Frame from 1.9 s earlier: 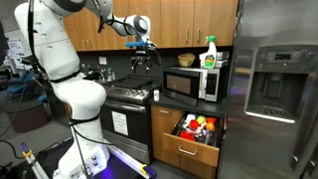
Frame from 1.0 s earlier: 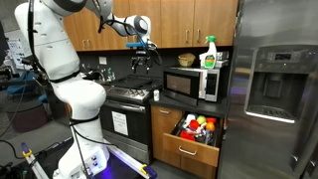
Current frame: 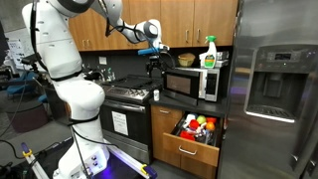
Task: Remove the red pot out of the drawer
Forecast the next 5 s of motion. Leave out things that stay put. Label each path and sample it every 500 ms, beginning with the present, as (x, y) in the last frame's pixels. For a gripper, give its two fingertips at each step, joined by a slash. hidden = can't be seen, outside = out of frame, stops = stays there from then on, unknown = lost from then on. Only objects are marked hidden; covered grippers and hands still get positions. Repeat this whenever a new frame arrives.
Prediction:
gripper: (162, 78)/(151, 78) (167, 83)/(157, 83) (169, 88)/(160, 88) (171, 92)/(162, 91) (169, 98)/(162, 96) (173, 99)/(167, 97) (183, 98)/(175, 97) (191, 98)/(182, 96) (188, 103)/(179, 101) (184, 109)/(176, 107) (185, 111)/(178, 108)

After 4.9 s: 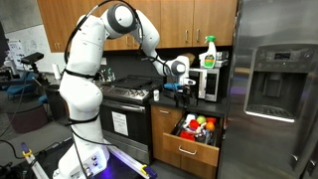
gripper: (185, 110)/(178, 108) (186, 112)/(179, 109) (184, 115)/(179, 111) (180, 117)/(177, 111) (180, 117)/(176, 111) (180, 117)/(176, 111) (180, 117)/(176, 111) (180, 117)/(176, 112) (186, 119)/(182, 114) (192, 123)/(187, 117) (192, 127)/(185, 121)

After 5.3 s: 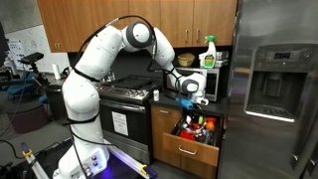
gripper: (192, 128)/(185, 121) (192, 128)/(185, 121) (192, 128)/(185, 121) (192, 128)/(185, 121) (194, 128)/(186, 122) (196, 130)/(188, 124) (199, 131)/(191, 124) (198, 133)/(189, 127) (200, 133)/(192, 127) (202, 135)/(193, 129) (202, 138)/(193, 131)

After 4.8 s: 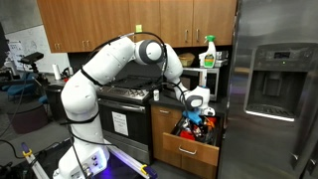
red pot with black handle: (189, 136) (189, 136) (189, 136) (189, 136) (189, 136) (189, 135) (188, 133) (185, 130) (182, 126) (178, 124) (175, 122)
gripper: (202, 137)/(193, 130) (202, 138)/(193, 132) (201, 139)/(194, 133) (199, 137)/(197, 135) (199, 137)/(197, 135) (199, 134)/(197, 133) (199, 129)/(197, 128) (196, 125)/(194, 124) (193, 123)/(191, 122) (188, 121)/(186, 120) (185, 120)/(183, 118)

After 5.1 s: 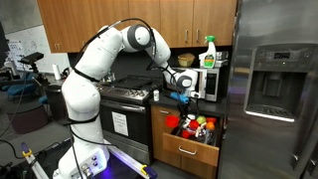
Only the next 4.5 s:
red pot with black handle: (173, 121) (171, 119) (167, 117) (162, 114) (155, 112) (150, 110) (145, 105) (142, 102) (140, 100) (140, 100)
gripper: (183, 119)/(182, 118) (180, 117)/(178, 116) (175, 114)/(173, 113) (169, 111)/(167, 110) (162, 108)/(160, 107) (155, 106)/(153, 105) (149, 102)/(147, 102) (146, 99)/(144, 98) (144, 97)/(142, 96) (144, 96)/(142, 96)

